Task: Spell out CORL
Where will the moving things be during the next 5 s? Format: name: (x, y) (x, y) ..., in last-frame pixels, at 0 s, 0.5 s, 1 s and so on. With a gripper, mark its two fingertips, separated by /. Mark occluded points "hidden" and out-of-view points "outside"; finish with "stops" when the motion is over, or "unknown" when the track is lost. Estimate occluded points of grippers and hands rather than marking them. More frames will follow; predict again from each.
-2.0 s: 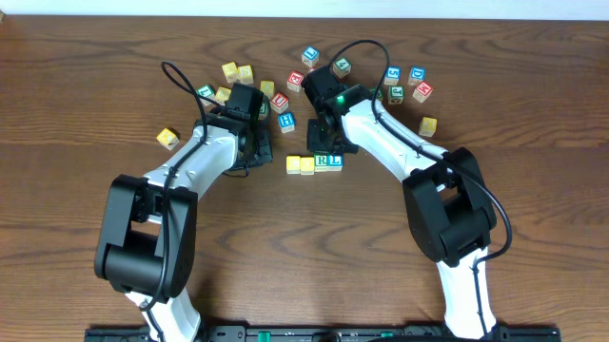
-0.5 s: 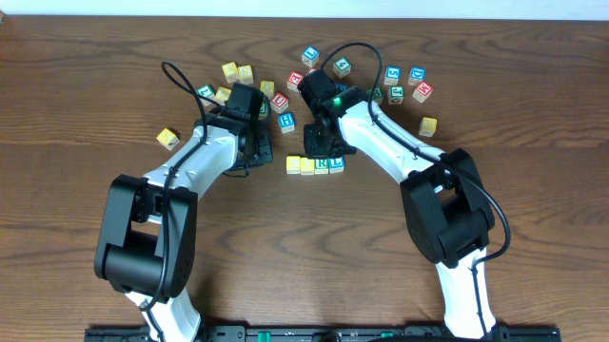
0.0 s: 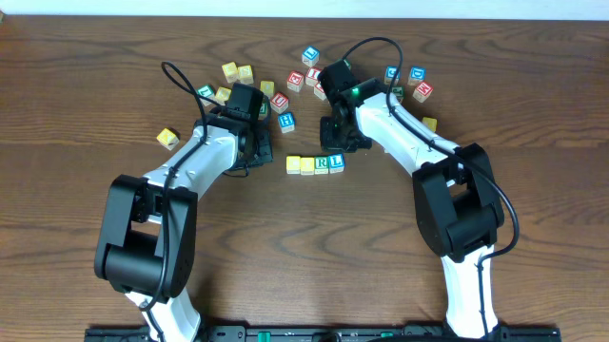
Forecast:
robot's left gripper: (254, 156)/(255, 156) (254, 156)/(255, 156) (254, 156)/(255, 156) (245, 154)/(247, 153) (216, 150)/(217, 150) (216, 151)/(218, 150) (216, 151)/(218, 150) (216, 153)/(217, 152) (225, 153)/(227, 153) stops
robot's right gripper: (337, 147)/(337, 147) (338, 153)/(338, 153) (333, 144)/(333, 144) (301, 129)/(302, 129) (291, 146)/(291, 146) (289, 151)/(289, 151) (286, 145)/(286, 145) (351, 130)/(353, 130) (350, 162)/(350, 162) (341, 165)/(341, 165) (342, 134)/(345, 134)

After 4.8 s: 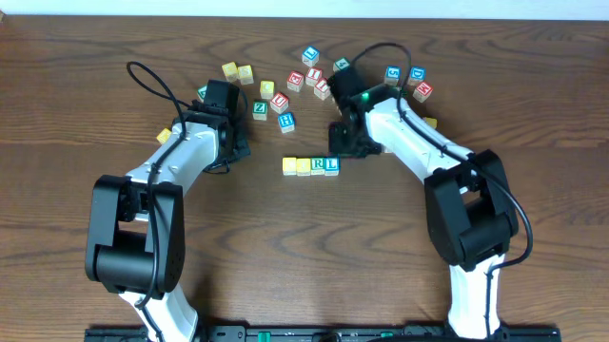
robot's left gripper: (225, 154)/(227, 153) (225, 154)/(227, 153) (225, 154)/(227, 153) (226, 158)/(228, 158) (234, 158)/(236, 158) (251, 166)/(253, 166) (271, 165)/(273, 165) (275, 165)/(277, 165) (279, 162)/(280, 162) (278, 161)/(279, 161) (279, 157)/(280, 157)
robot's right gripper: (345, 155)/(346, 155) (341, 130)/(344, 130) (364, 124)/(366, 124) (364, 117)/(368, 118) (362, 135)/(366, 135) (346, 155)/(350, 155) (345, 165)/(348, 165) (343, 167)/(345, 167) (338, 165)/(341, 165) (336, 165)/(339, 165) (336, 158)/(339, 159)

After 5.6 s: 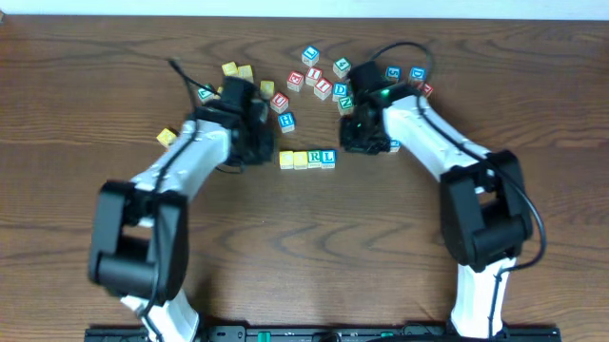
robot's left gripper: (263, 154)/(264, 154) (154, 95)/(206, 90) (147, 97)/(202, 92) (147, 98)/(203, 93) (147, 98)/(203, 93) (147, 98)/(203, 94) (147, 98)/(203, 94) (148, 104)/(203, 99) (141, 115)/(199, 116) (152, 189)/(204, 189) (152, 195)/(203, 194)
robot's right gripper: (348, 146)/(356, 147) (369, 108)/(413, 109) (384, 108)/(436, 108) (404, 95)/(458, 92) (447, 162)/(505, 156) (436, 192)/(487, 188) stops

